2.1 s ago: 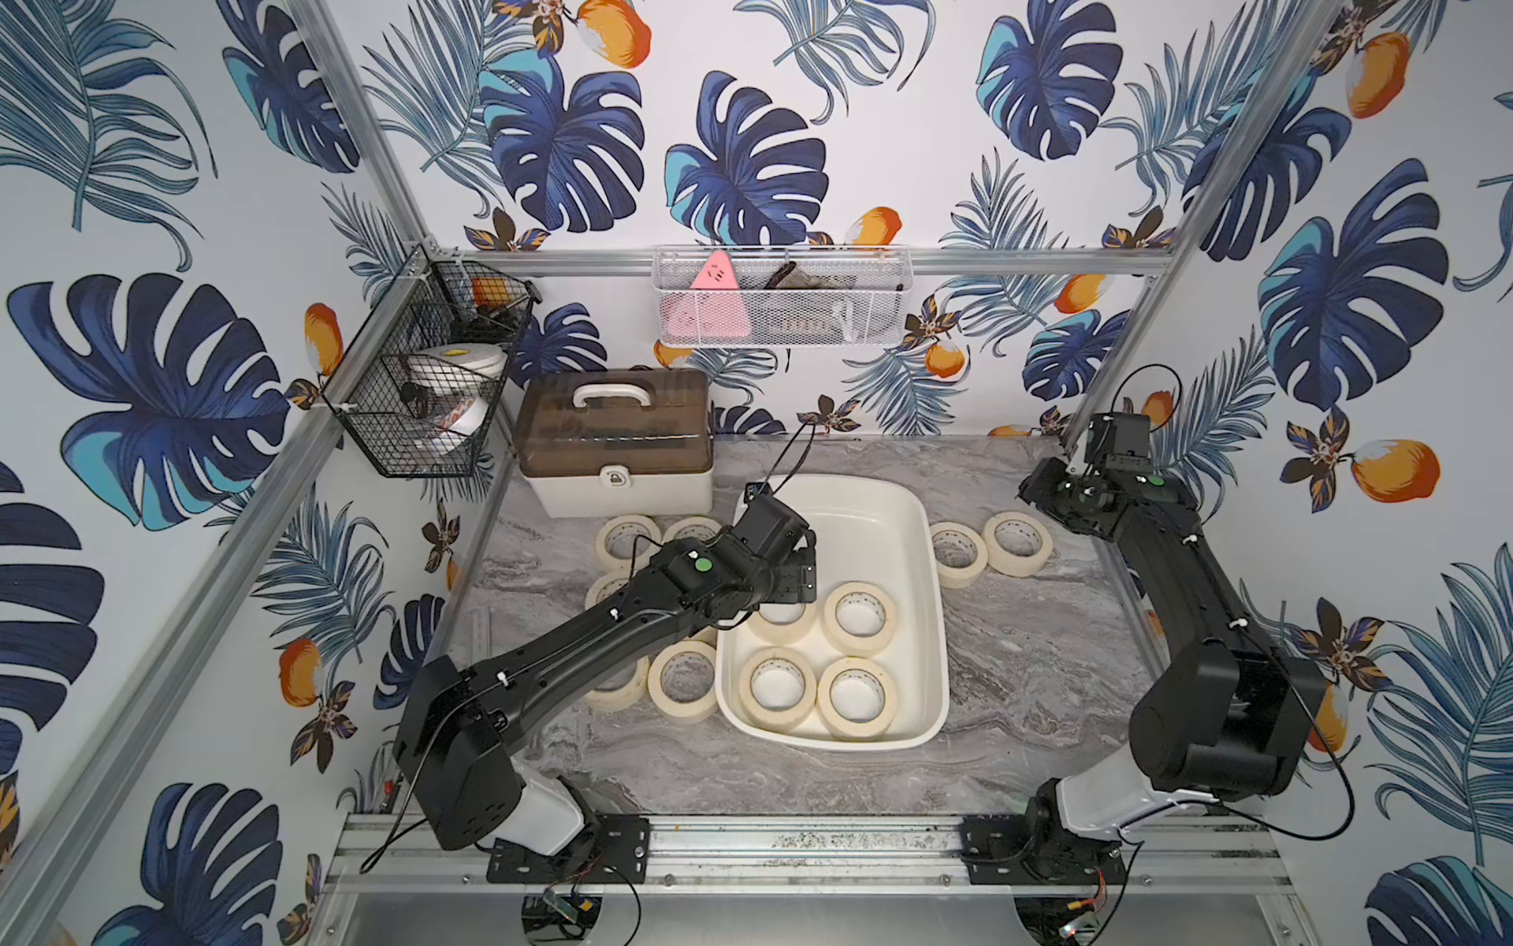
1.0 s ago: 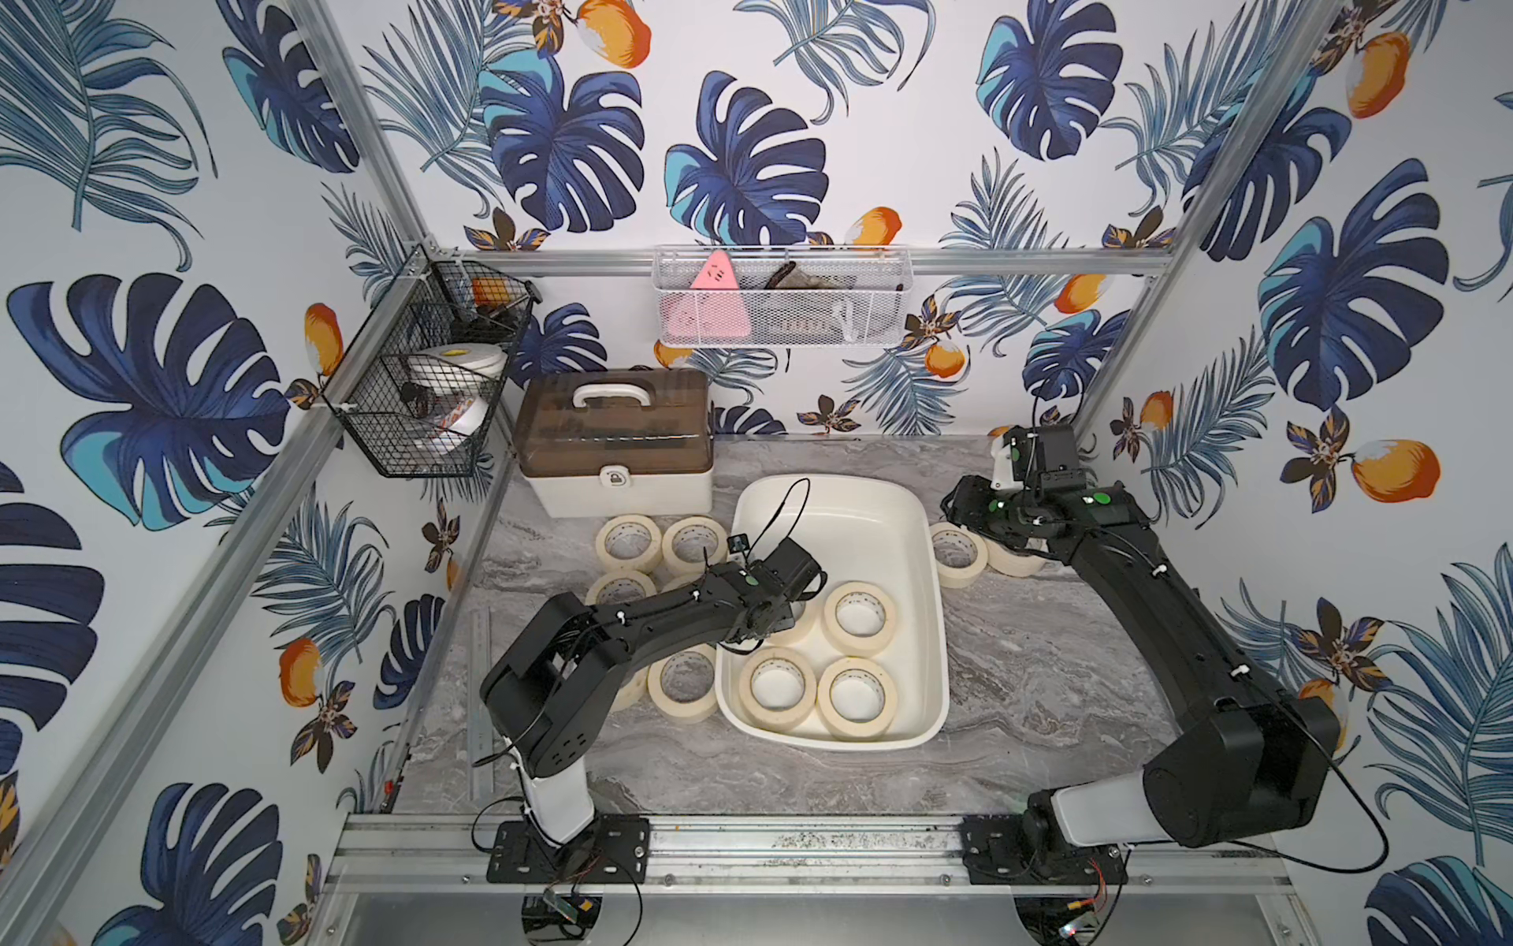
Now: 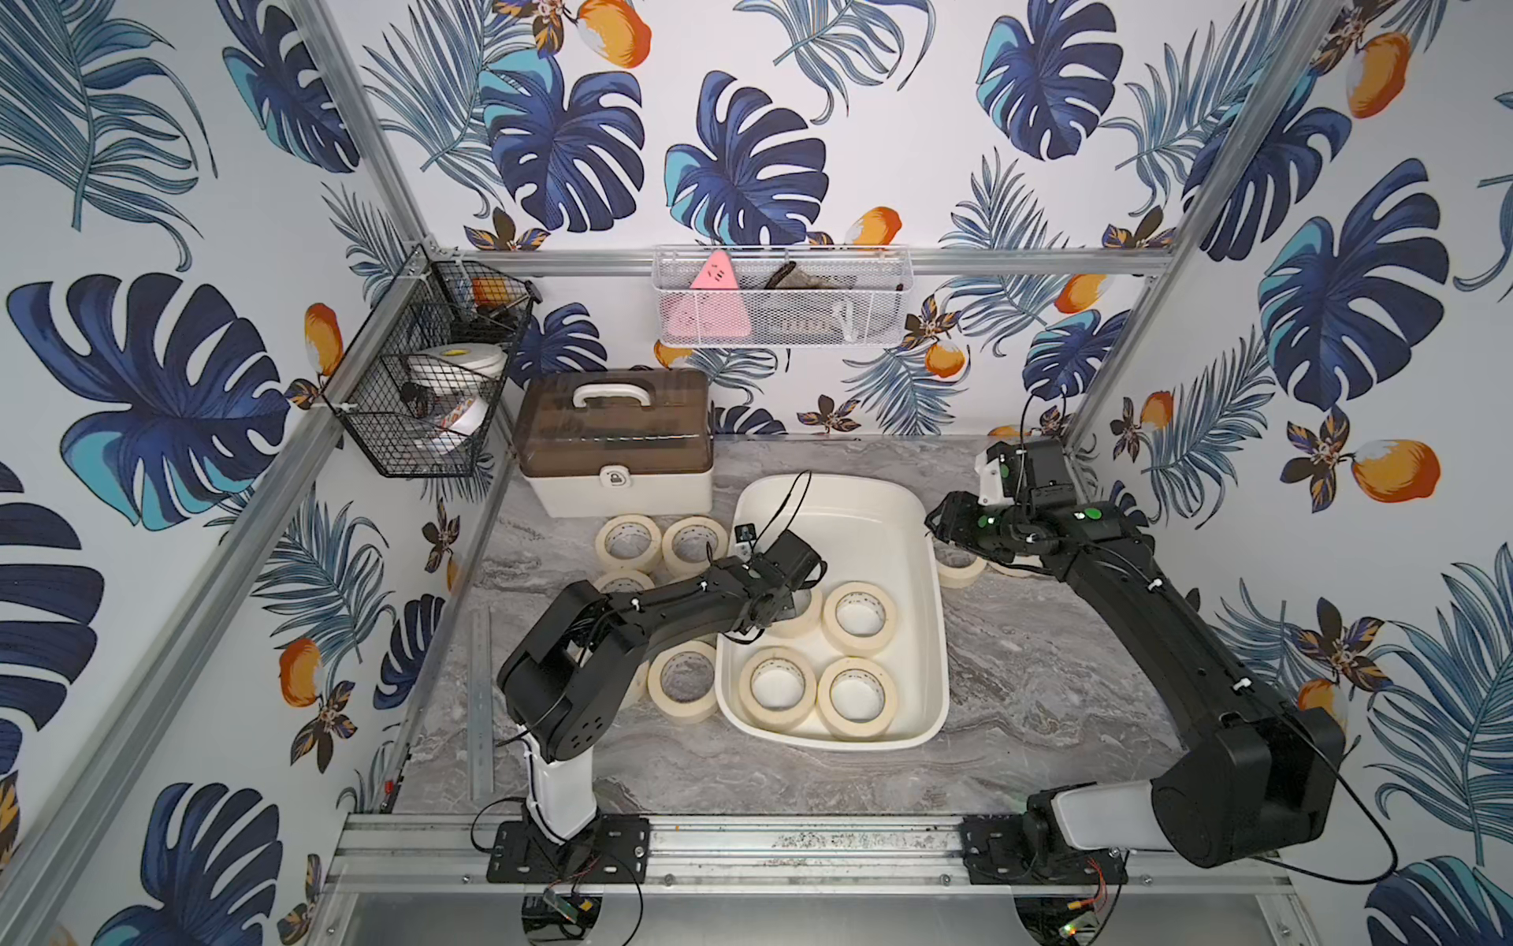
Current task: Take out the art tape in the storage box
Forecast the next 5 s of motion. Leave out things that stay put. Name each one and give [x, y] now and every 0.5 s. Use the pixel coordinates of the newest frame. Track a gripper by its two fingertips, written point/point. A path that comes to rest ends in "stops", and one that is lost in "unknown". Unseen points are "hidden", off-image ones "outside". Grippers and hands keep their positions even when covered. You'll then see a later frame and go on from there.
cream masking tape roll: [787, 605] [821, 580] [844, 569] [846, 572] [848, 572] [883, 567] [941, 557] [998, 548] [998, 569] [983, 597] [971, 618]
robot's left gripper: [752, 602]/[764, 599] [774, 565]/[787, 566] [807, 555]/[820, 557] [806, 560]/[819, 562] [808, 562]/[822, 563] [802, 553]/[835, 555] [794, 530]/[859, 539] [776, 536]/[843, 547] [763, 544]/[827, 553] [759, 553]/[823, 560] [759, 557]/[822, 564]
robot's right gripper: [926, 520]/[955, 532] [899, 532]/[927, 540] [873, 543]/[903, 545] [861, 551]/[891, 553] [861, 557]/[882, 557] [870, 556]/[880, 555] [912, 533]/[924, 533] [1033, 543]/[1045, 549] [1034, 613]/[1043, 621] [1002, 632]/[1012, 639] [988, 628]/[997, 635]

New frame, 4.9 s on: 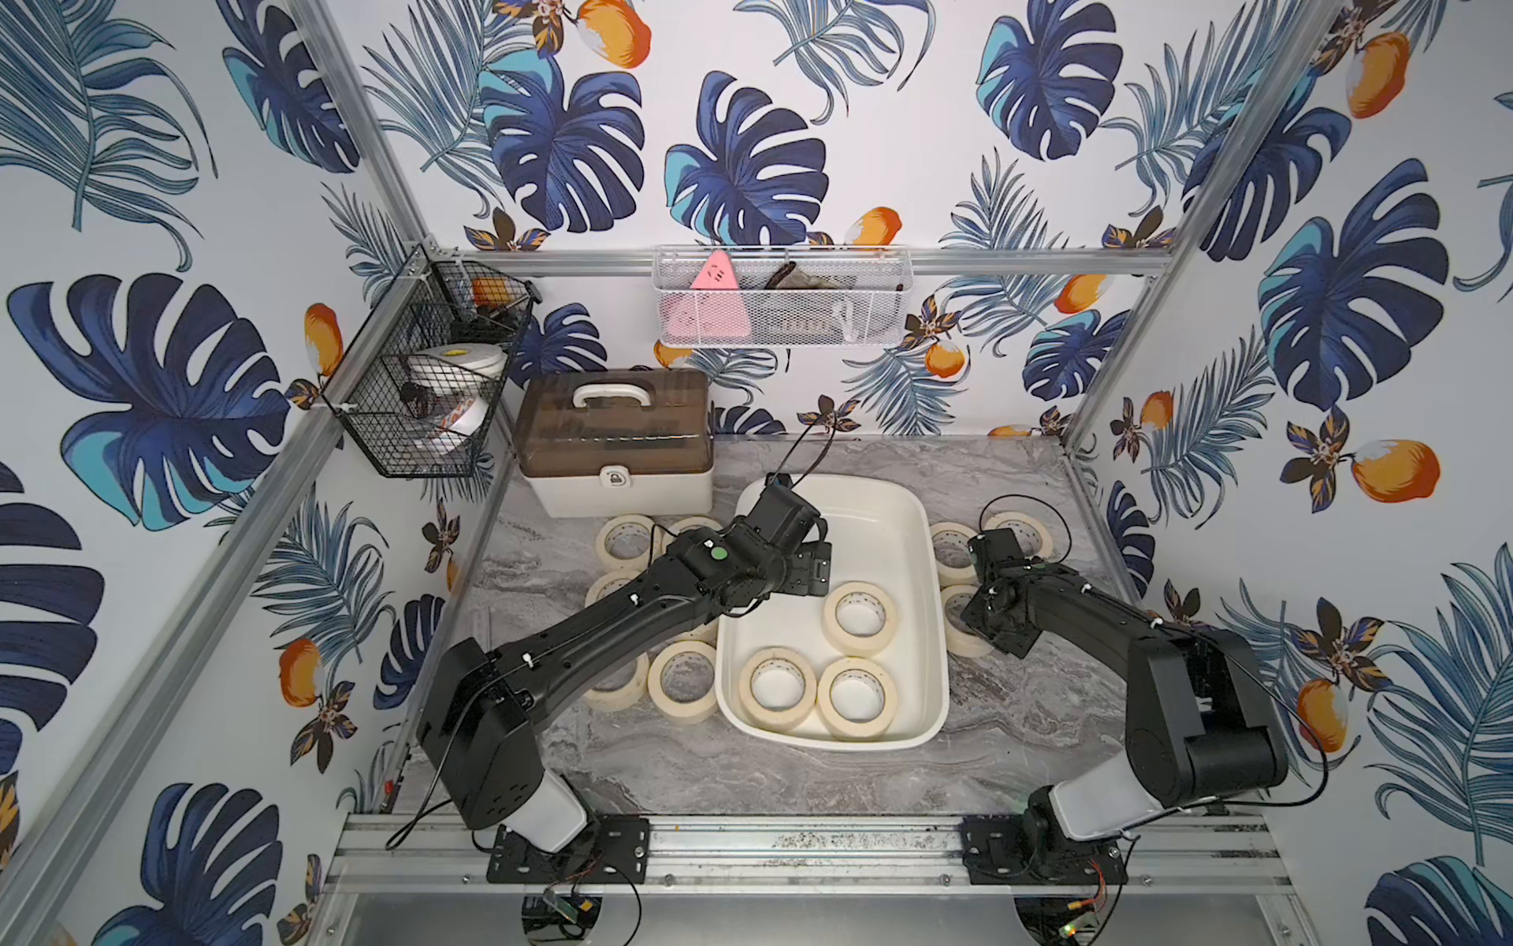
cream masking tape roll: [858, 617] [858, 617] [858, 617] [858, 617] [858, 617] [858, 617] [859, 610] [873, 586] [904, 572] [923, 576] [927, 572]
robot's left gripper: [760, 556]/[822, 563] [760, 558]/[822, 565] [761, 560]/[823, 567] [777, 577]/[836, 583] [806, 606]/[852, 611] [821, 613]/[847, 616] [827, 608]/[839, 610] [833, 577]/[846, 579] [867, 560]/[881, 562] [892, 559]/[907, 563] [886, 556]/[902, 560]
robot's right gripper: [989, 632]/[999, 638] [981, 617]/[997, 627] [975, 577]/[1005, 597] [953, 550]/[988, 567] [940, 554]/[976, 568] [940, 553]/[977, 567] [941, 551]/[978, 563] [938, 550]/[975, 561] [936, 550]/[971, 559] [943, 551]/[972, 557] [949, 566]/[957, 567]

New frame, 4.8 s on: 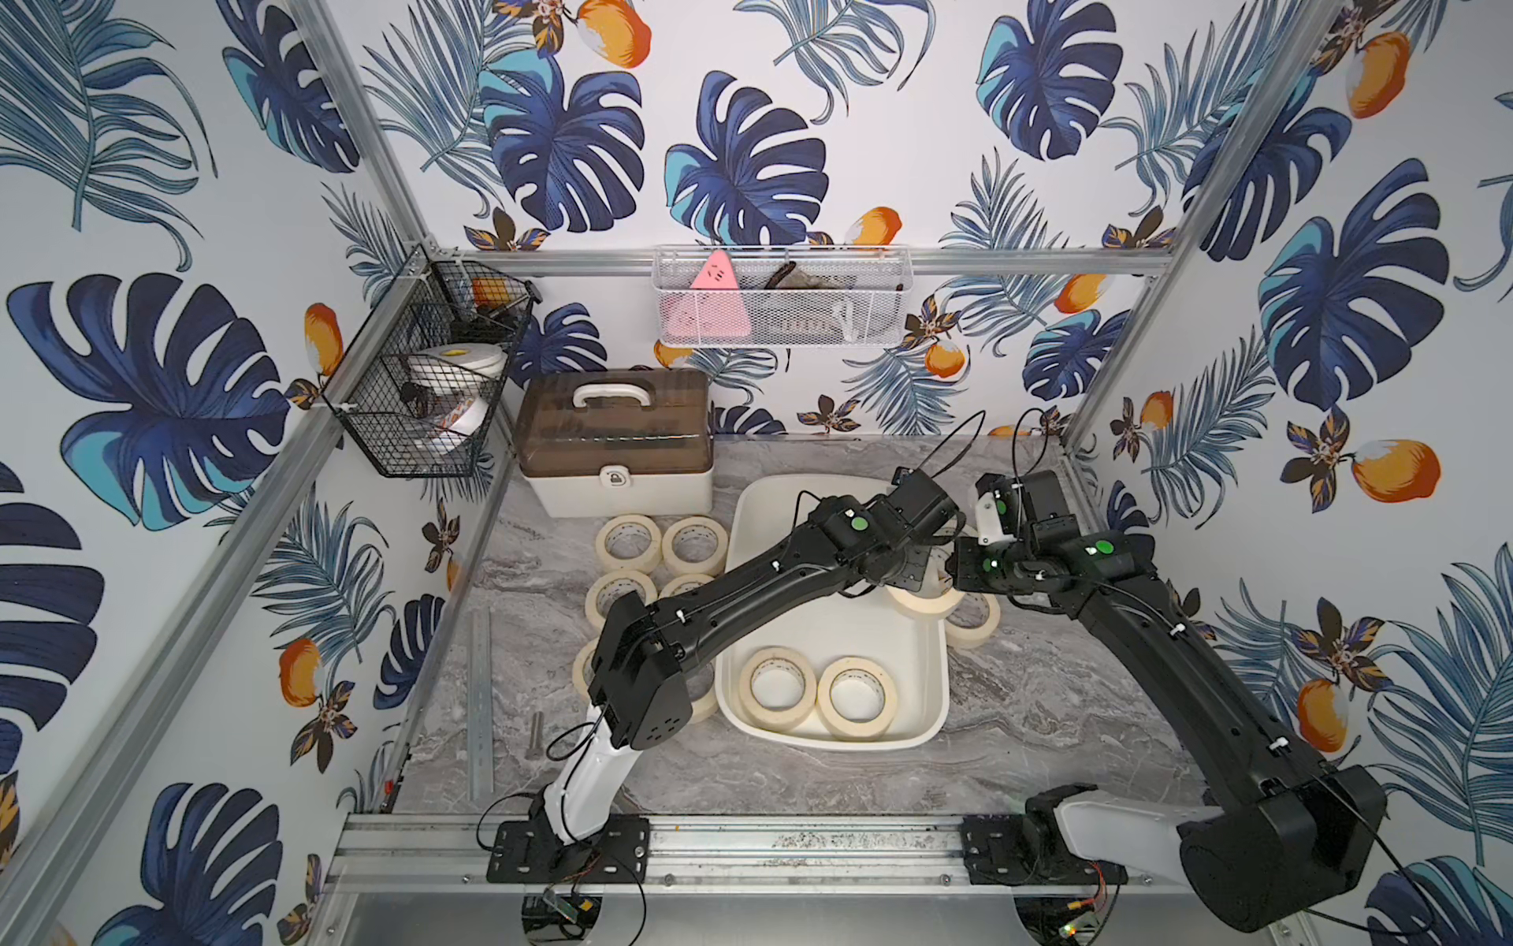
cream masking tape roll: [924, 577] [933, 562] [964, 545] [1029, 558] [1038, 597] [1040, 617] stops
robot's left gripper: [889, 558]/[904, 562] [873, 540]/[925, 551] [800, 513]/[864, 519] [735, 532]/[801, 533] [732, 542]/[797, 543] [732, 544]/[796, 545] [723, 540]/[788, 539] [714, 547]/[780, 547] [726, 586]/[784, 584] [741, 622]/[786, 632] [752, 655]/[789, 671]
robot's right gripper: [951, 565]/[961, 566] [954, 560]/[965, 562] [995, 550]/[1006, 555] [1065, 577]/[1074, 586] [1084, 628]/[1091, 638] [1058, 634]/[1065, 644] [1053, 632]/[1061, 643] [1054, 589]/[1076, 618] [1035, 539]/[1059, 568] [1006, 532]/[1031, 557] [1000, 533]/[1025, 558]

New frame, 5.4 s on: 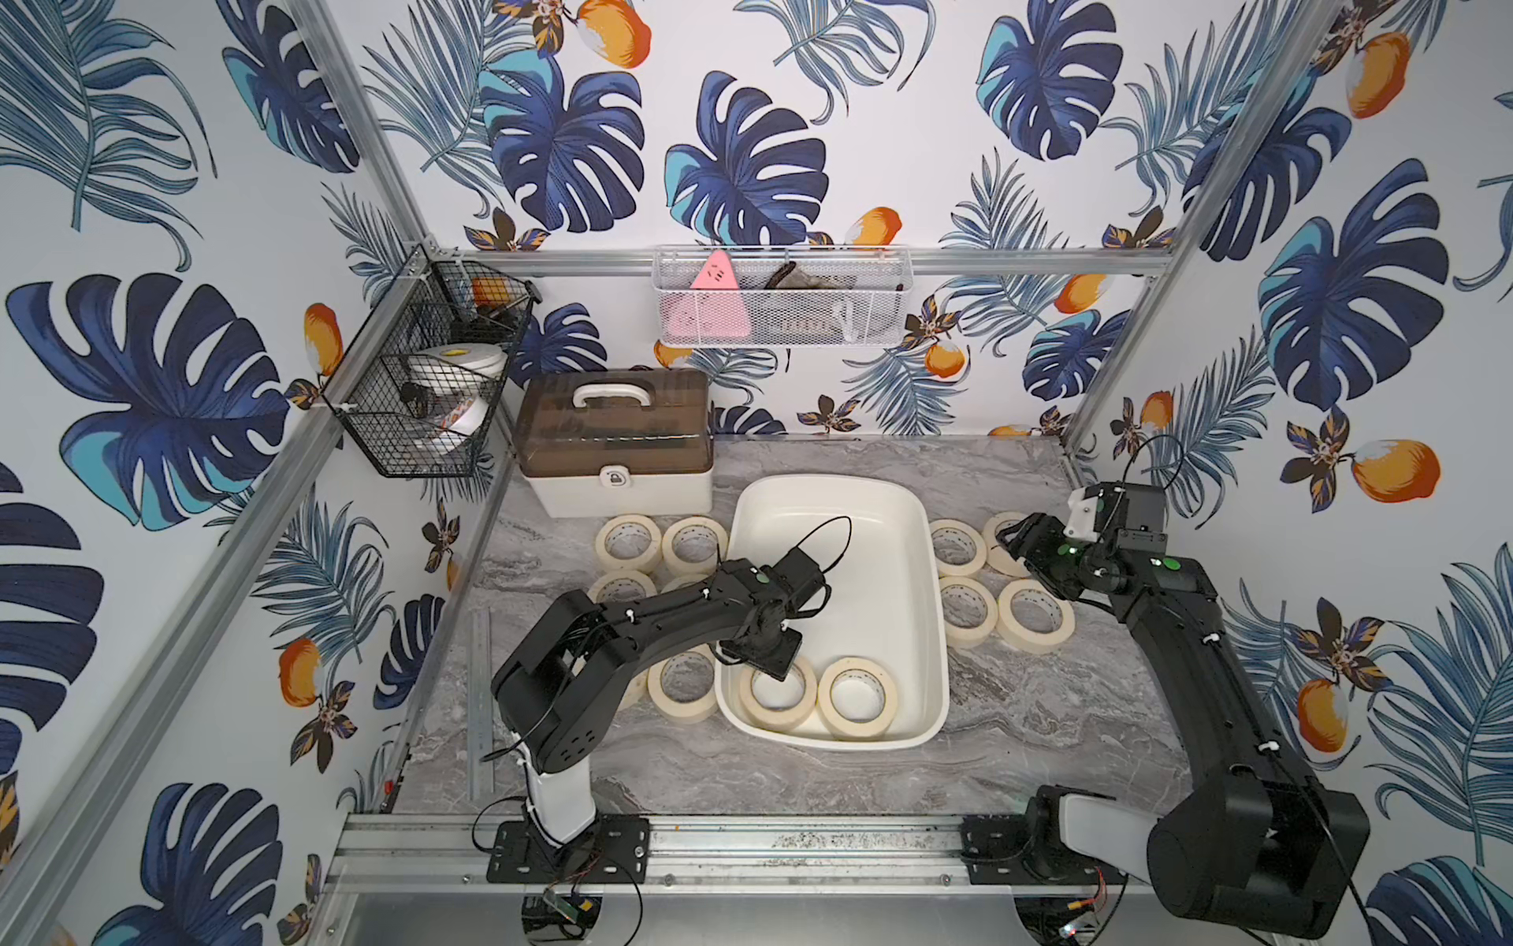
cream masking tape roll: [775, 686] [773, 681] [787, 653] [811, 616] [846, 582] [879, 578] [895, 581] [894, 580] [902, 575] [950, 561] [1002, 612]
robot's left gripper: [750, 653]/[780, 668] [747, 650]/[769, 662] [757, 635]/[770, 641] [777, 602]/[791, 606] [808, 573]/[824, 575] [846, 570]/[862, 571] [856, 573]/[872, 575] [854, 571]/[870, 573] [846, 558]/[884, 563] [789, 537]/[849, 544] [719, 545]/[784, 543]
robot's right gripper: [999, 535]/[1024, 560] [998, 536]/[1024, 561] [998, 536]/[1024, 560] [971, 539]/[997, 561] [922, 546]/[952, 557] [905, 559]/[938, 564] [919, 565]/[933, 566] [912, 568]/[929, 569] [923, 571]/[934, 572] [978, 560]/[990, 563] [1041, 613]/[1053, 620]

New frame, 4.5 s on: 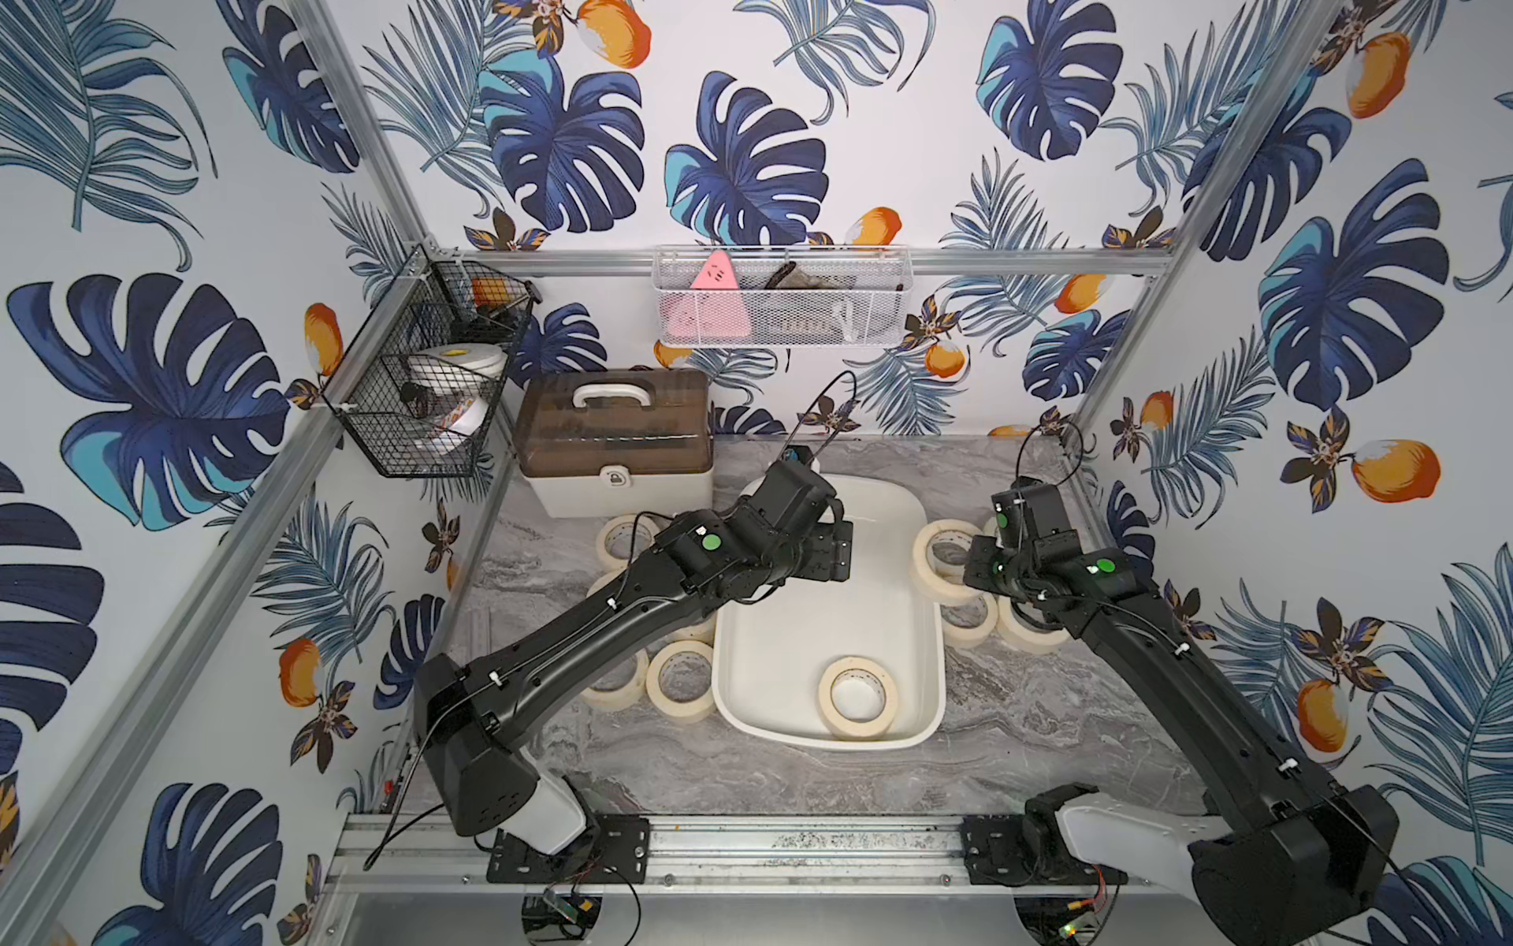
cream masking tape roll: [950, 561] [1002, 612] [999, 660] [988, 680] [981, 681] stops
cream masking tape roll: [856, 695] [856, 695] [856, 695] [856, 695] [856, 695] [856, 695] [856, 695] [856, 695] [856, 695] [854, 691] [856, 658]
robot's left gripper: [789, 537]/[849, 544] [719, 545]/[784, 543] [683, 536]/[747, 530] [684, 544]/[747, 537] [684, 546]/[747, 540] [685, 554]/[748, 547] [715, 566]/[773, 564] [787, 623]/[837, 638] [801, 655]/[844, 674] [819, 674]/[841, 686] [822, 645]/[828, 647]
robot's right gripper: [978, 560]/[990, 563] [1041, 613]/[1053, 620] [1037, 679]/[1048, 687] [1009, 697]/[1020, 705] [1004, 695]/[1015, 703] [989, 684]/[1013, 704] [980, 627]/[1009, 646] [970, 594]/[1010, 615] stops

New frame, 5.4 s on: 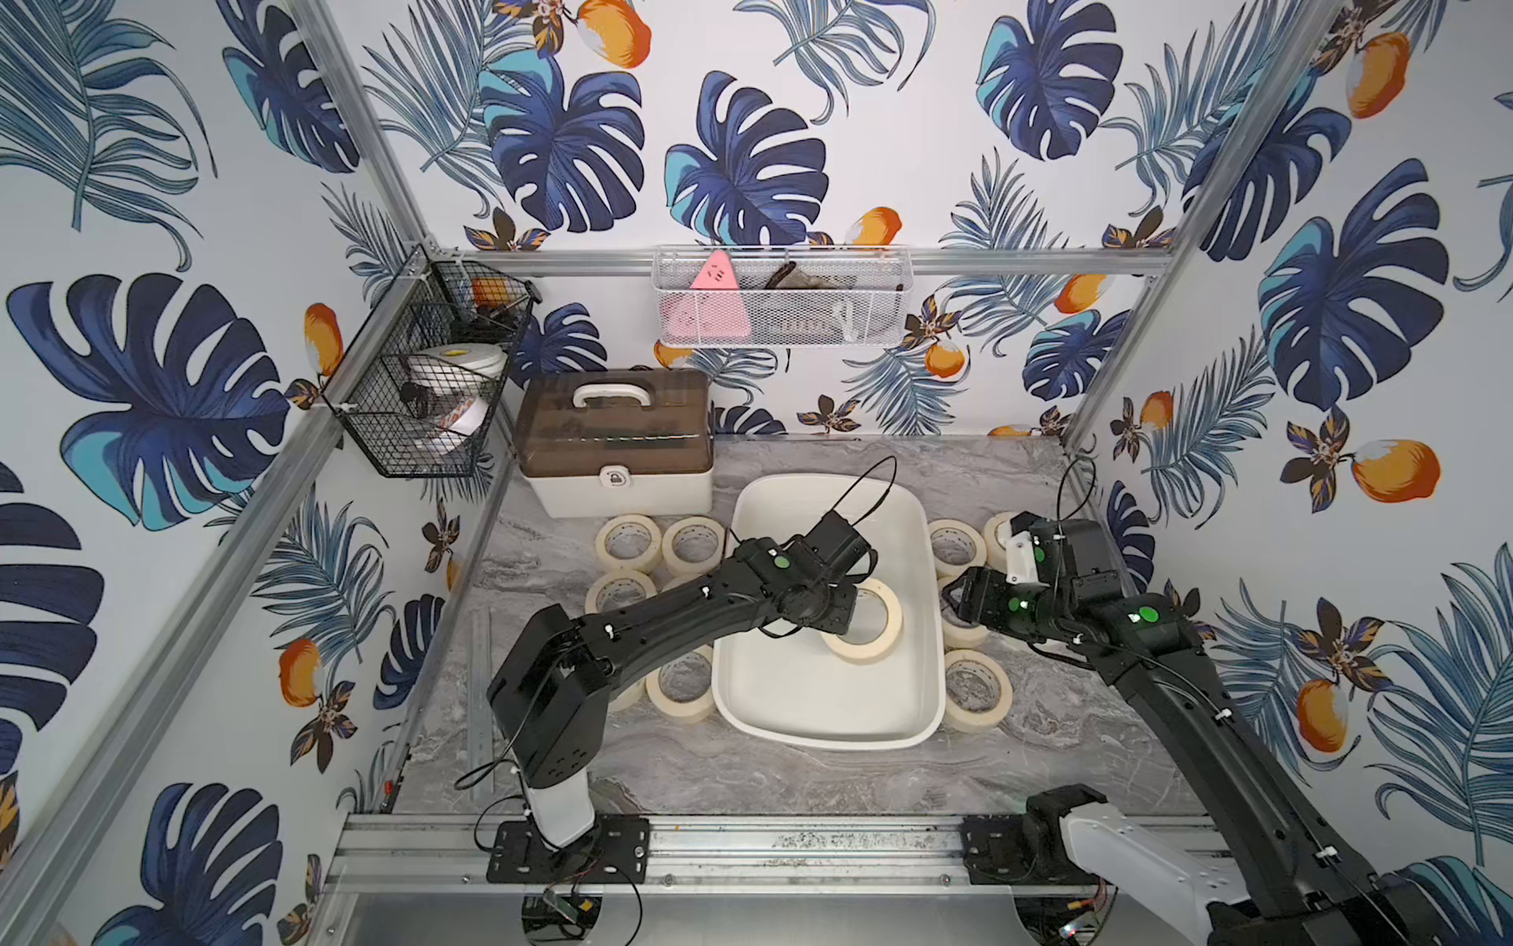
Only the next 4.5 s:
cream masking tape roll: [860, 617] [905, 613] [924, 610] [931, 608] [991, 611] [1055, 643] [1064, 682] [1068, 706] stops
robot's left gripper: [827, 609]/[839, 613] [872, 601]/[885, 604] [887, 599]/[900, 603] [884, 588]/[920, 598] [864, 558]/[923, 576] [820, 565]/[878, 580] [814, 578]/[871, 592] [813, 581]/[871, 593] [808, 579]/[866, 591] [759, 521]/[823, 528]
robot's right gripper: [944, 593]/[981, 605] [936, 597]/[970, 607] [939, 601]/[964, 608] [950, 608]/[960, 611] [981, 598]/[992, 603] [1087, 671]/[1097, 682] [1099, 727]/[1106, 740] [1087, 733]/[1093, 745] [1080, 713]/[1094, 741] [1100, 642]/[1131, 696]

